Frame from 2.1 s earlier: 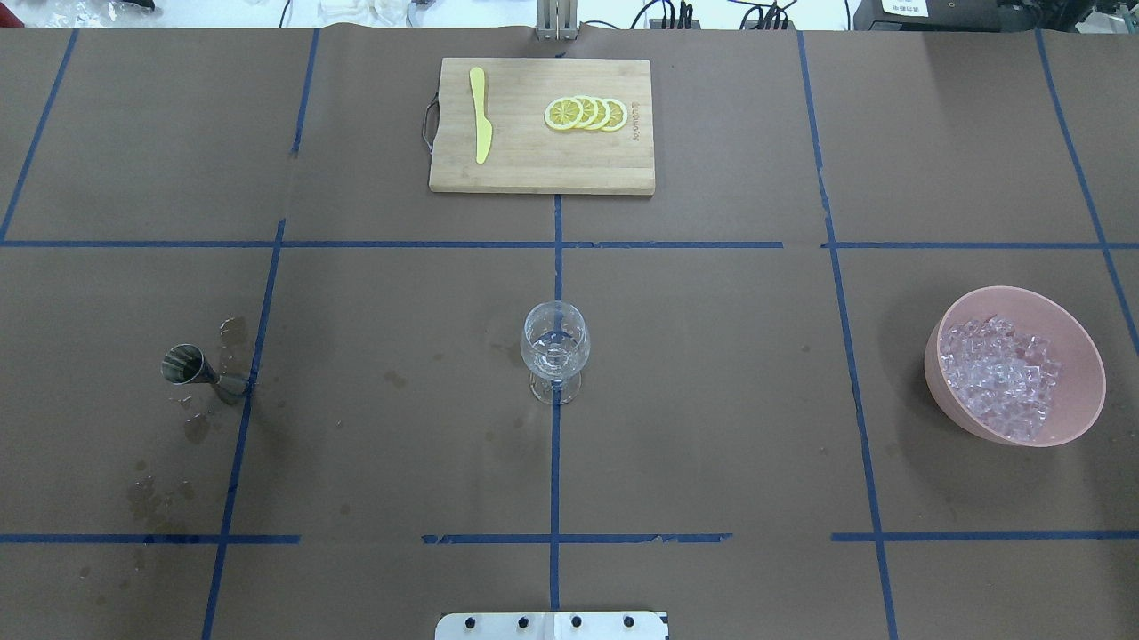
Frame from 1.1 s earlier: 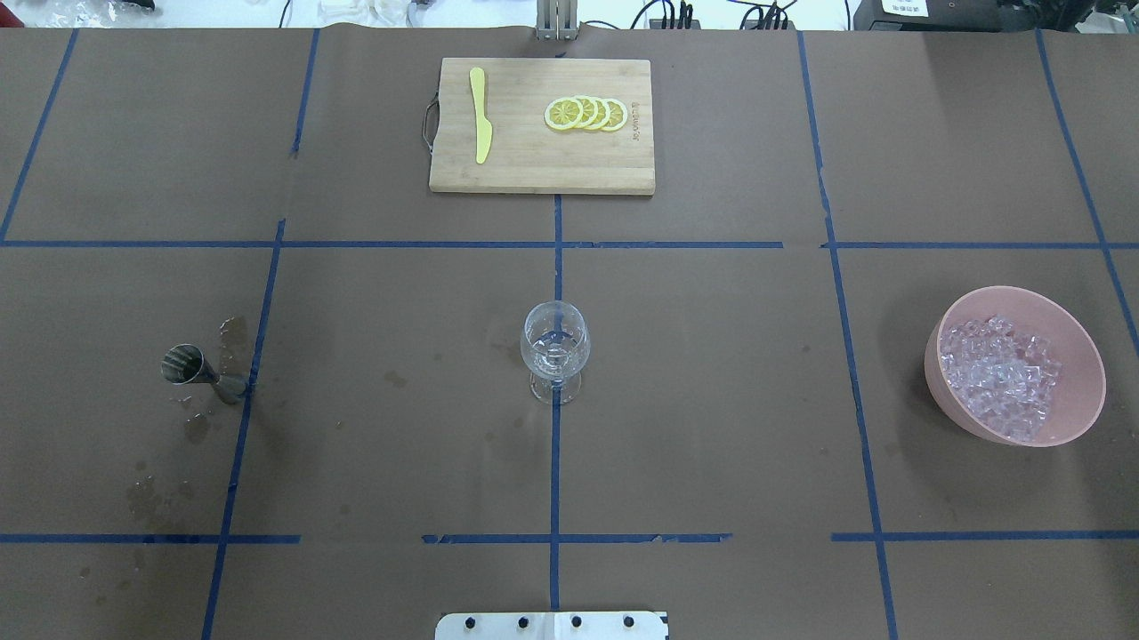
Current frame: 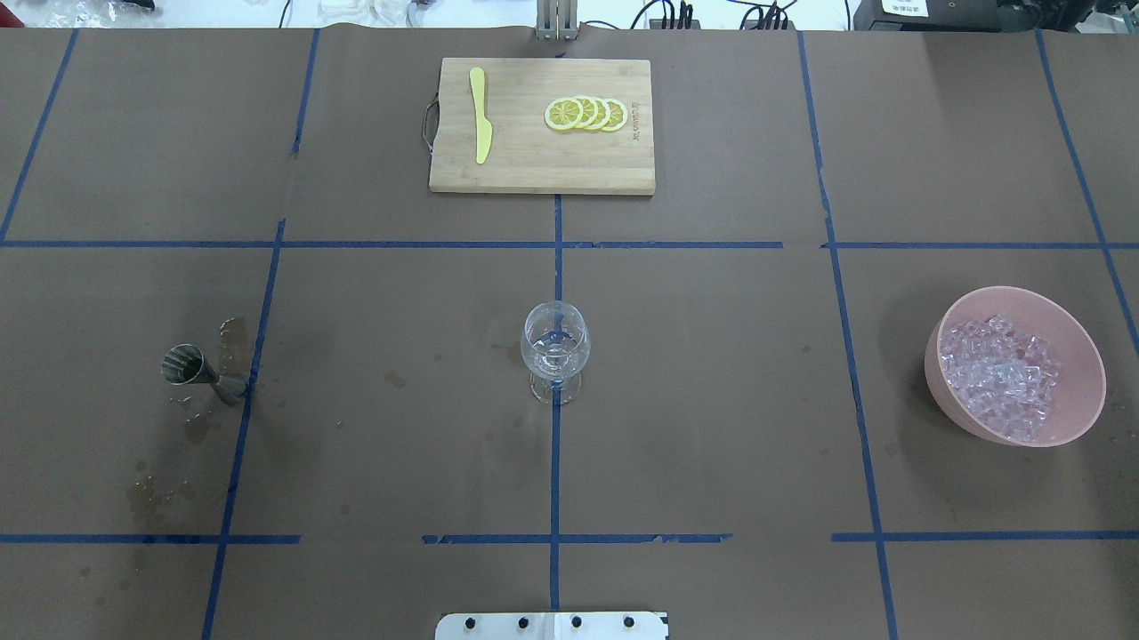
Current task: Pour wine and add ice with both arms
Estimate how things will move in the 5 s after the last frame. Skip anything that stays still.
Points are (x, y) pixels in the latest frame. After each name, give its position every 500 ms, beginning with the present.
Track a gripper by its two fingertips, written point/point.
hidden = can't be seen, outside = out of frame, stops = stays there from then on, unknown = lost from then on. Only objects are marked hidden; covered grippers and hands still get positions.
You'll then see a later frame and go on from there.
robot's left gripper: outside outside/(46, 310) (97, 325)/(159, 347) (147, 382)/(214, 400) (191, 414)/(258, 431) (207, 424)/(271, 440) (231, 428)/(288, 440) (230, 425)/(276, 435) (225, 423)/(270, 432) (234, 423)/(264, 429) (241, 418)/(257, 421)

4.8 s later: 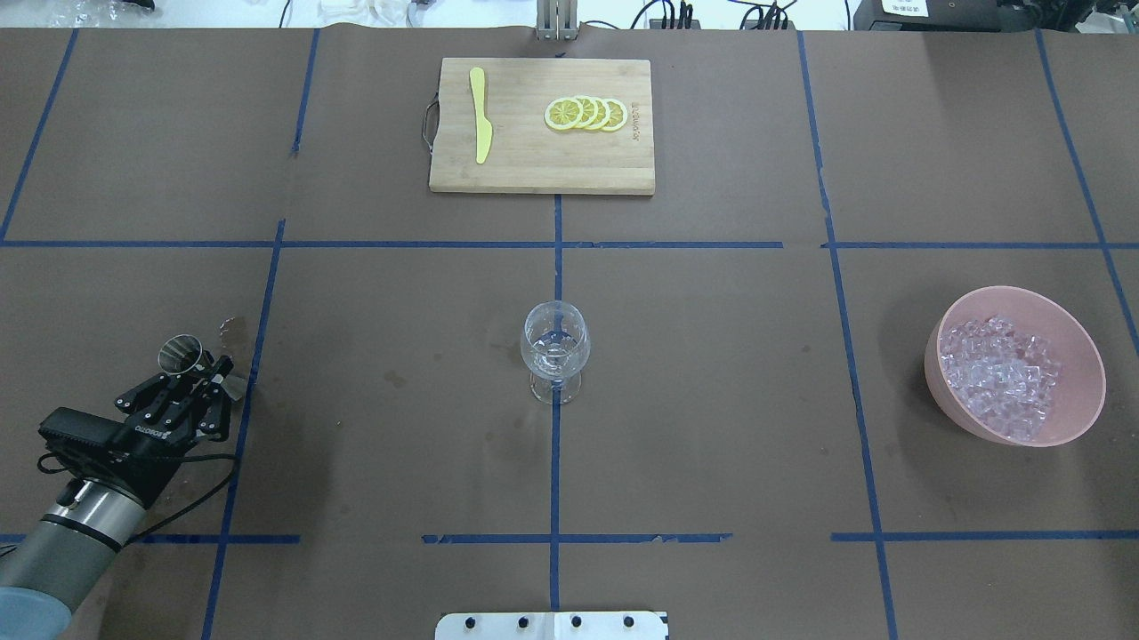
steel jigger: (199, 368) (219, 346) (239, 323) (277, 300) (385, 283) (461, 267) (481, 267) (489, 285) (497, 305) (504, 322) (493, 307)
robot's left gripper: (243, 420)/(258, 423) (240, 411)/(255, 415) (269, 384)/(284, 390) (309, 353)/(325, 361) (404, 331)/(420, 339) (468, 313)/(484, 324) (481, 306)/(496, 318) (499, 345)/(510, 357) (506, 355)/(515, 367) (509, 350)/(517, 363) (502, 338)/(510, 350)

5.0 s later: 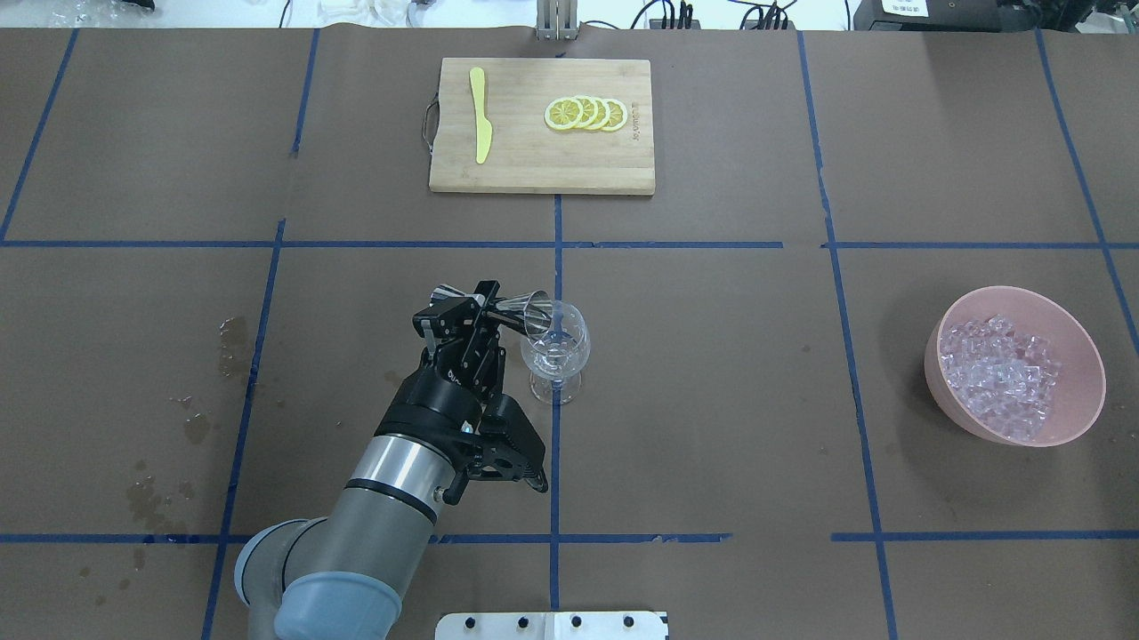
steel jigger: (493, 308) (488, 301) (486, 309) (490, 309) (496, 304) (481, 289) (448, 281) (344, 302) (206, 330) (182, 331) (209, 352)
robot's left gripper: (502, 339)/(511, 351) (496, 331)/(505, 343) (498, 339)/(504, 351) (501, 337)/(504, 348) (511, 332)/(511, 343) (507, 322)/(509, 333) (469, 310)/(476, 322) (370, 337)/(383, 348) (247, 371)/(264, 381) (225, 384)/(241, 392) (259, 412)/(272, 417)

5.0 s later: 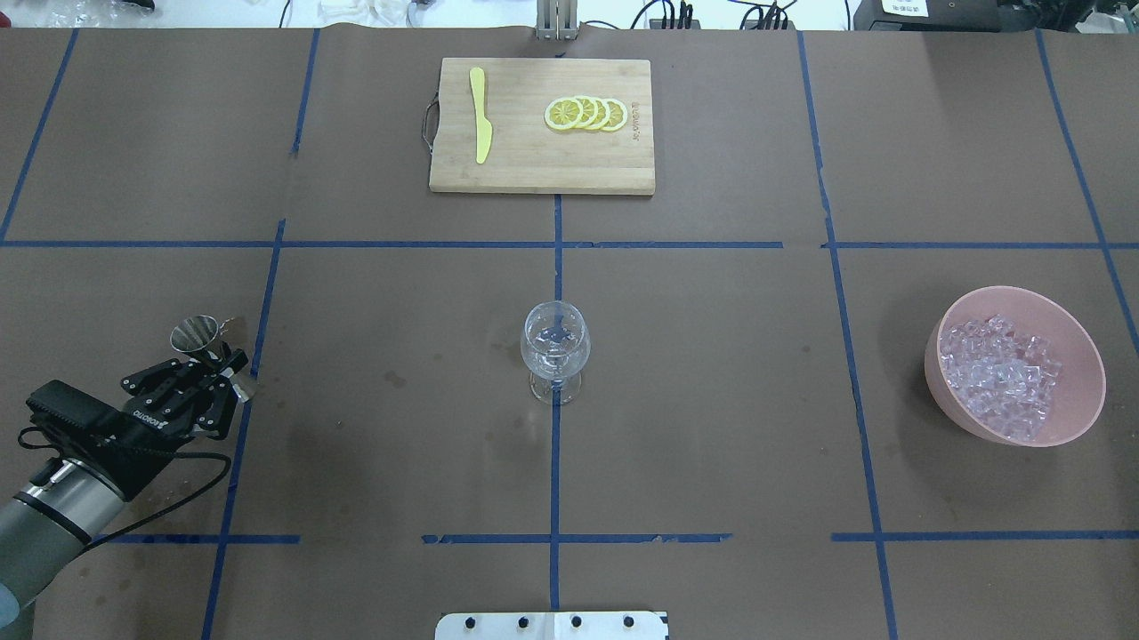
steel jigger: (210, 352) (188, 342) (171, 322) (181, 324) (189, 327) (198, 329) (200, 331) (203, 335) (201, 342) (200, 349) (199, 352)
robot's left gripper: (258, 411)/(271, 417) (240, 408)/(254, 412) (219, 386)/(234, 389) (227, 385)/(241, 387) (232, 387)/(245, 390) (241, 387)/(254, 389) (242, 389)/(255, 391) (242, 392)/(258, 395) (225, 390)/(258, 395) (221, 389)/(256, 394) (198, 384)/(258, 393)

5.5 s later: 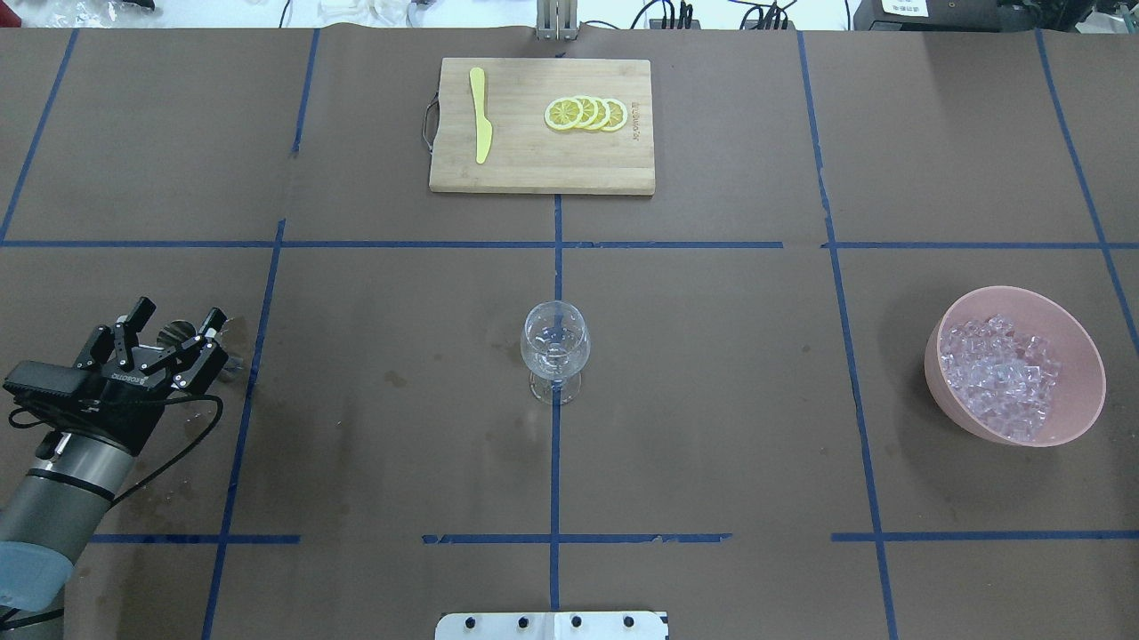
robot's left gripper: (184, 372)/(246, 378) (172, 330)/(236, 343) (103, 246)/(169, 273) outside/(43, 210) outside outside outside outside stops
robot's right gripper: outside outside outside outside outside outside outside (1137, 303)/outside (1028, 324)/(1095, 320) (993, 361)/(1057, 356) (994, 381)/(1052, 375)

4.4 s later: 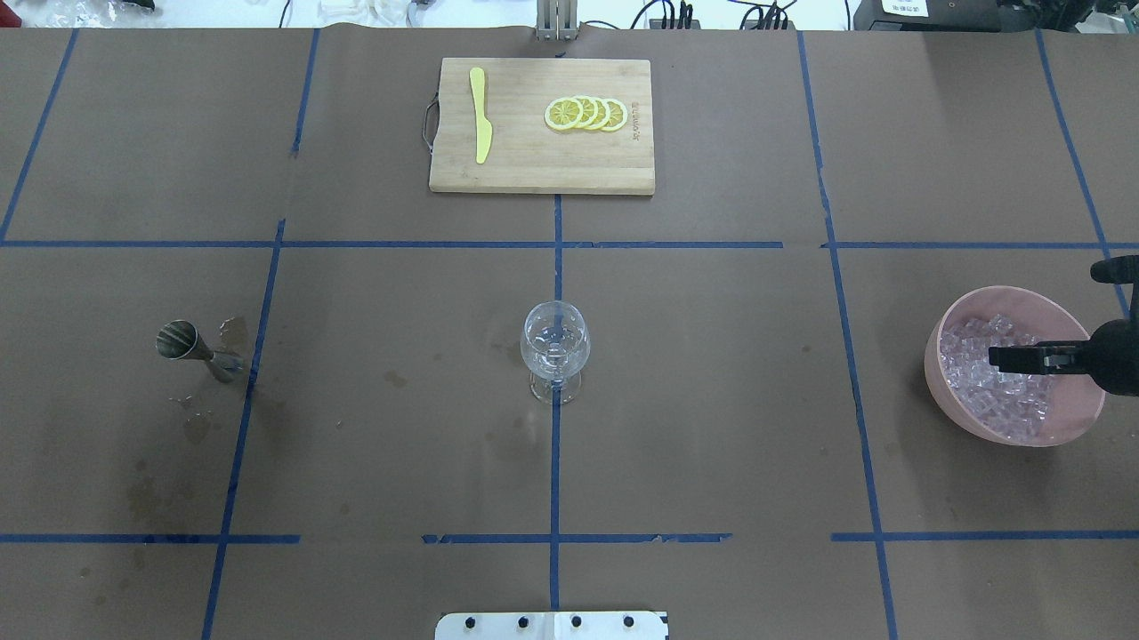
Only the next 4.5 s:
clear ice cube: (998, 379) (998, 379) (998, 379) (998, 379) (998, 379) (998, 379) (998, 379) (999, 377) (1001, 362) (942, 302)
robot's right gripper: (993, 356)/(1058, 351) (994, 379)/(1053, 373) (995, 379)/(1049, 372) (990, 375)/(1043, 367) (991, 377)/(1037, 367) (994, 378)/(1033, 369) (993, 378)/(1032, 369) (999, 375)/(1021, 370) (1000, 364)/(1018, 360) (963, 307)/(982, 304)

